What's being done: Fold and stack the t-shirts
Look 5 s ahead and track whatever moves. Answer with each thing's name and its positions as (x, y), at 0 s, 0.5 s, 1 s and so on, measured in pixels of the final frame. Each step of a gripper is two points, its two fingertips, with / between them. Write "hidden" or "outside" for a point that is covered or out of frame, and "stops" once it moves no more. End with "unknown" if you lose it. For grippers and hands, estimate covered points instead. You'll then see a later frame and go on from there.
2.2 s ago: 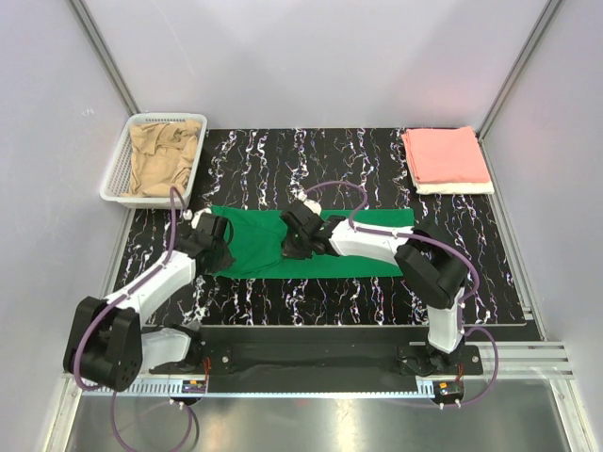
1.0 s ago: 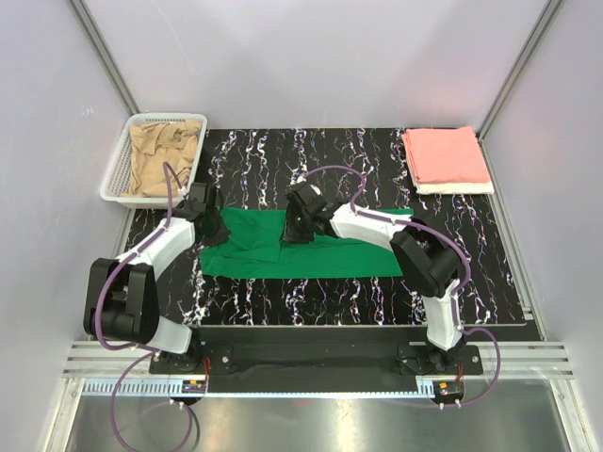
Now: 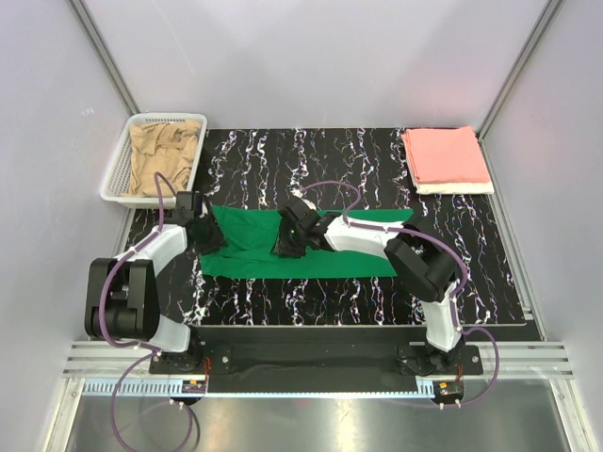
robot's left gripper: (219, 249)/(227, 245) (218, 252)/(224, 249) (220, 246)/(220, 246) (222, 259)/(222, 259) (220, 251)/(222, 250) (217, 253)/(222, 250) (217, 261)/(223, 258) (219, 260)/(224, 258) (224, 257)/(224, 257) (224, 256)/(224, 256) (221, 262)/(221, 262)

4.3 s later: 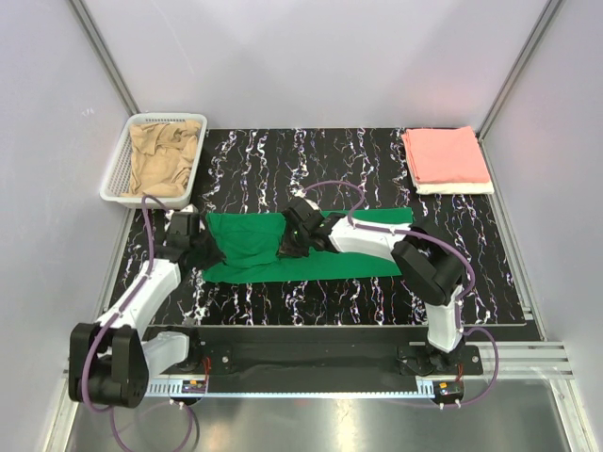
robot's left gripper: (224, 257)/(224, 257) (222, 260)/(222, 260) (221, 268)/(222, 267) (223, 250)/(223, 250) (222, 262)/(222, 262) (224, 272)/(224, 272) (222, 273)/(225, 271) (219, 201)/(224, 199) (214, 210)/(216, 209) (210, 212)/(213, 211) (217, 192)/(219, 192)
robot's right gripper: (279, 255)/(279, 255) (281, 256)/(281, 256) (282, 258)/(282, 258) (283, 250)/(283, 250) (283, 252)/(283, 252) (286, 260)/(286, 260) (285, 260)/(289, 260) (290, 240)/(291, 240) (281, 234)/(282, 234) (289, 232)/(290, 232) (289, 232)/(289, 233)

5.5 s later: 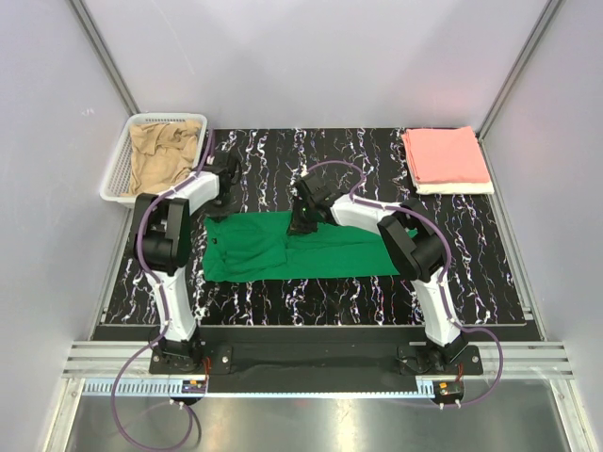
green t-shirt: (311, 245) (311, 245) (311, 245) (315, 239) (321, 225) (328, 211) (328, 211) (328, 211) (320, 219) (307, 233) (306, 234)
robot's left gripper: (216, 221)/(216, 221) (214, 211)/(216, 211) (237, 198)/(240, 198) (255, 237)/(257, 237) (269, 198)/(273, 199) (296, 150)/(302, 150) (358, 207)/(358, 207) (357, 247)/(357, 247) (336, 256)/(336, 256) (280, 275)/(280, 275) (262, 188)/(262, 188)
robot's right gripper: (289, 233)/(290, 233) (290, 233)/(291, 233) (302, 209)/(303, 210) (351, 201)/(352, 202) (368, 196)/(368, 196) (371, 187)/(371, 187) (385, 185)/(385, 186) (385, 192)/(386, 193) (372, 196)/(374, 197) (360, 206)/(363, 207) (354, 218)/(356, 219)

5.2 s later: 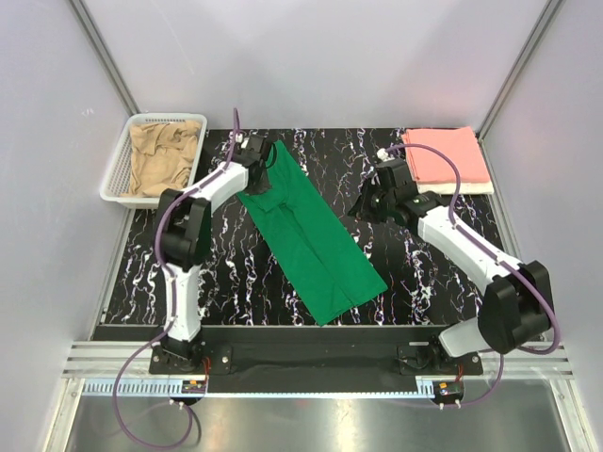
green t-shirt: (306, 234) (316, 226) (320, 222) (320, 222) (320, 222) (320, 222) (317, 223) (306, 225) stops
robot's left gripper: (258, 191)/(258, 191) (280, 172)/(280, 172) (294, 171)/(298, 171) (290, 223)/(298, 223) (287, 304)/(299, 306) (290, 303)/(300, 302) (295, 303)/(295, 303) (270, 304)/(270, 304) (255, 301)/(255, 301) stops
robot's right gripper: (349, 214)/(352, 214) (343, 202)/(345, 202) (347, 193)/(350, 193) (360, 224)/(364, 225) (361, 266)/(369, 269) (361, 270)/(369, 273) (361, 273)/(370, 276) (351, 289)/(361, 293) (333, 298)/(343, 301) (331, 303)/(340, 306) (337, 306)/(337, 306)

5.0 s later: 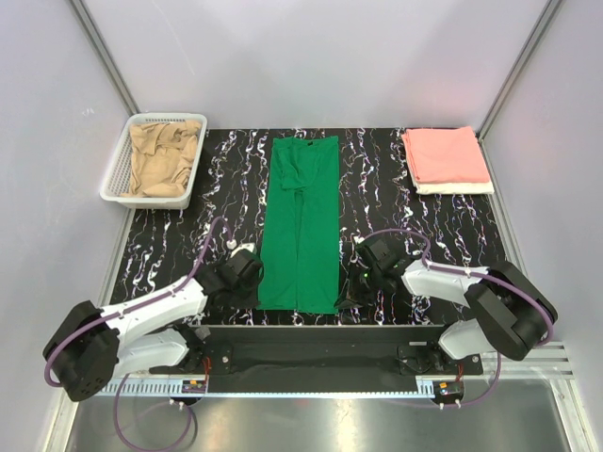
robot's left gripper: (257, 301)/(257, 301) (256, 299)/(267, 299) (260, 304)/(268, 304) (265, 306)/(265, 306) (258, 307)/(268, 307) (256, 307)/(265, 305) (259, 308)/(266, 306) (258, 307)/(268, 305) (259, 308)/(266, 306) (265, 307)/(265, 307) (275, 295)/(275, 295)

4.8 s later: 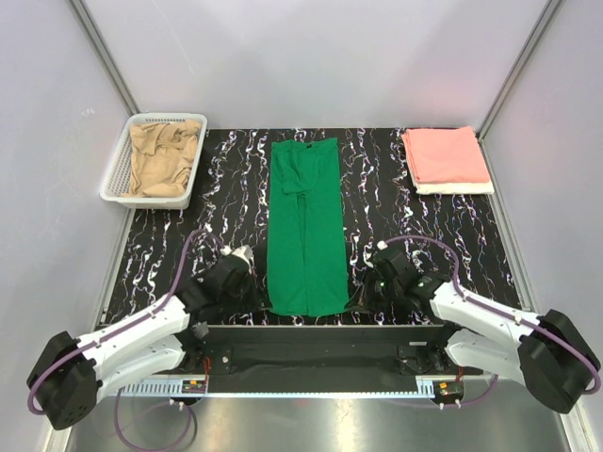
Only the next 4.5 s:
green t-shirt: (306, 228) (305, 214) (306, 198) (307, 190) stops
robot's left gripper: (271, 303)/(271, 303) (270, 271)/(270, 271) (272, 204)/(272, 204) (271, 183)/(271, 183) (269, 189)/(270, 189) (265, 185)/(269, 183) (273, 189)/(276, 188) (272, 184)/(278, 182) (254, 174)/(265, 172) (267, 232)/(277, 230)
robot's right gripper: (347, 308)/(347, 308) (335, 270)/(335, 270) (335, 209)/(335, 209) (341, 185)/(341, 185) (339, 184)/(340, 184) (342, 186)/(347, 188) (345, 205)/(351, 208) (347, 221)/(357, 224) (345, 219)/(355, 221) (343, 223)/(350, 225)

